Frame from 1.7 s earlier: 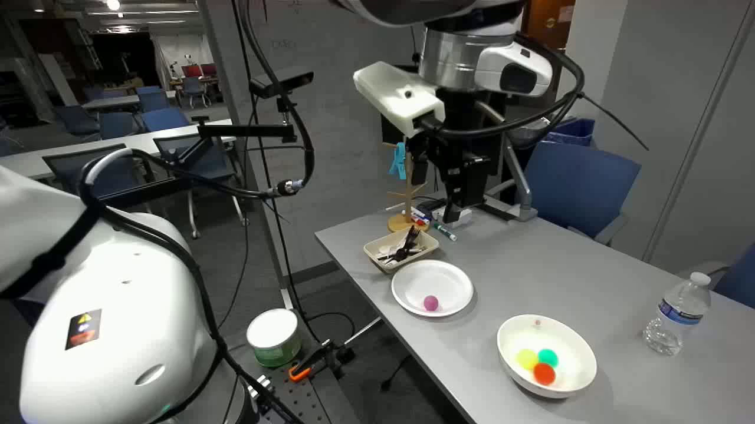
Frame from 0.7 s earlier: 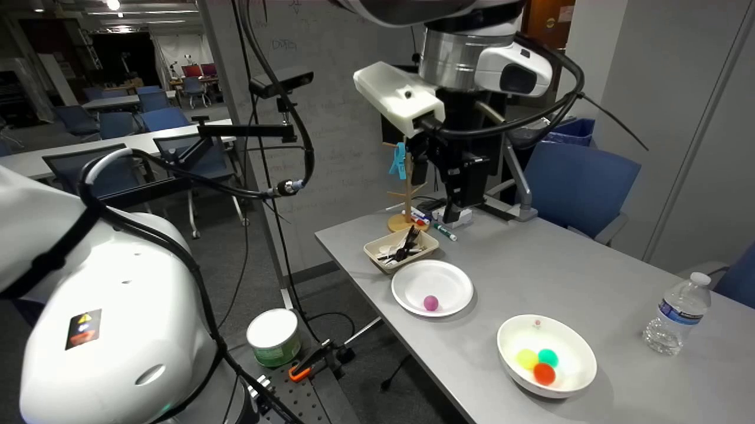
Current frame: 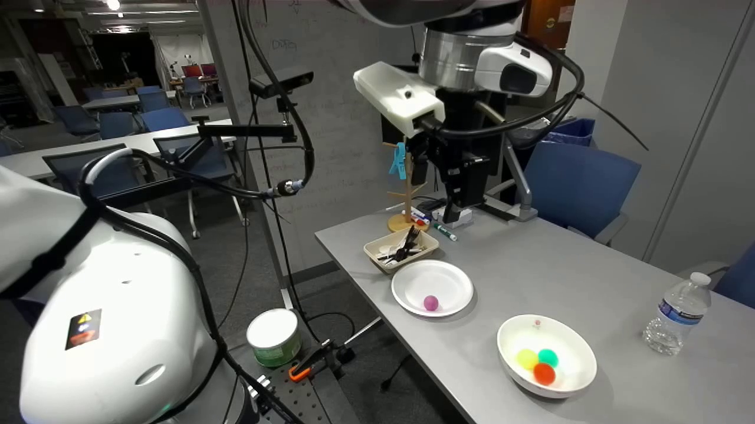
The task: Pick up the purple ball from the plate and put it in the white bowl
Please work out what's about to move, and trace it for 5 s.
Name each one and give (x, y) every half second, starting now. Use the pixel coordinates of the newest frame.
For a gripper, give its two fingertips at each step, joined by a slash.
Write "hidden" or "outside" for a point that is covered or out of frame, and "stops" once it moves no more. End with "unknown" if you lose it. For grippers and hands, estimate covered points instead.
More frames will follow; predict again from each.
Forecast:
gripper: (451, 221)/(421, 187) (452, 220)/(421, 187) (445, 204)/(418, 185) (448, 204)/(420, 185) (441, 228)/(415, 208) (441, 259)/(415, 238) (433, 270)/(407, 251) (433, 271)/(407, 252) (436, 290)/(410, 271) (444, 298)/(418, 281) (445, 304)/(420, 287)

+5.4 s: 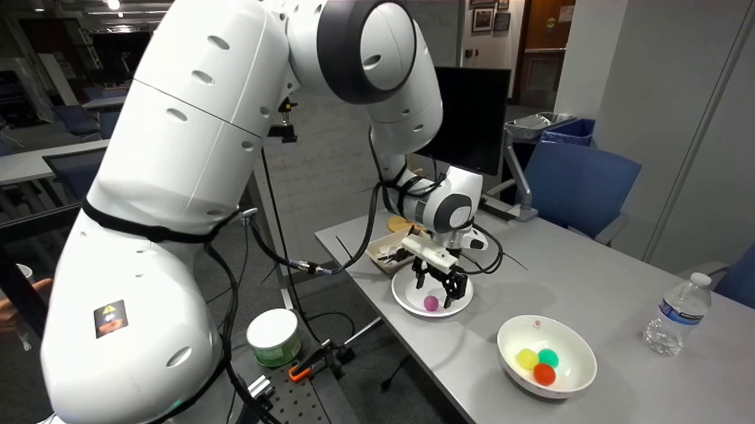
purple ball: (431, 303) (431, 303) (433, 303) (431, 299) (434, 291) (450, 279) (465, 267) (472, 264) (481, 266) (532, 275) (549, 309)
gripper: (446, 306)/(421, 288) (445, 309)/(420, 291) (444, 309)/(422, 294) (438, 305)/(427, 298) (440, 296)/(429, 289) (449, 278)/(436, 271) (476, 271)/(462, 264) (480, 270)/(466, 262) (490, 272)/(476, 264) (546, 284)/(530, 273) (560, 319)/(545, 306)

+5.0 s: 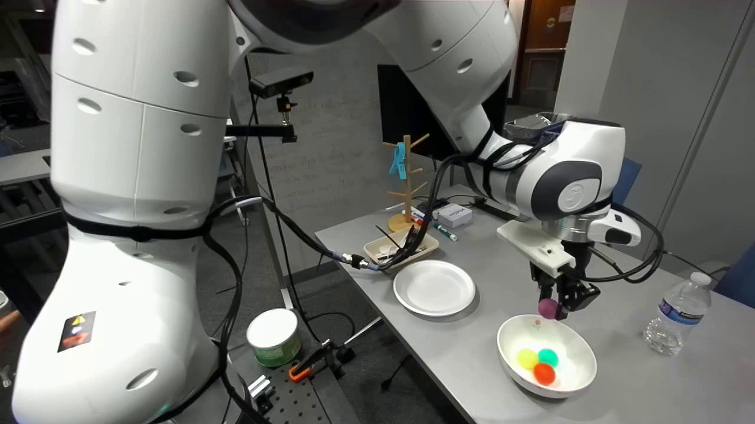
purple ball: (549, 309) (558, 325) (569, 348) (572, 359) (566, 367) (561, 372) stops
gripper: (560, 319)/(545, 306) (570, 335)/(556, 322) (583, 361)/(568, 345) (584, 372)/(570, 356) (589, 380)/(564, 351) (590, 373)/(560, 339) (577, 346)/(548, 316) (552, 323)/(524, 295) (527, 306)/(500, 279) (504, 300)/(478, 272) (498, 299)/(472, 271)

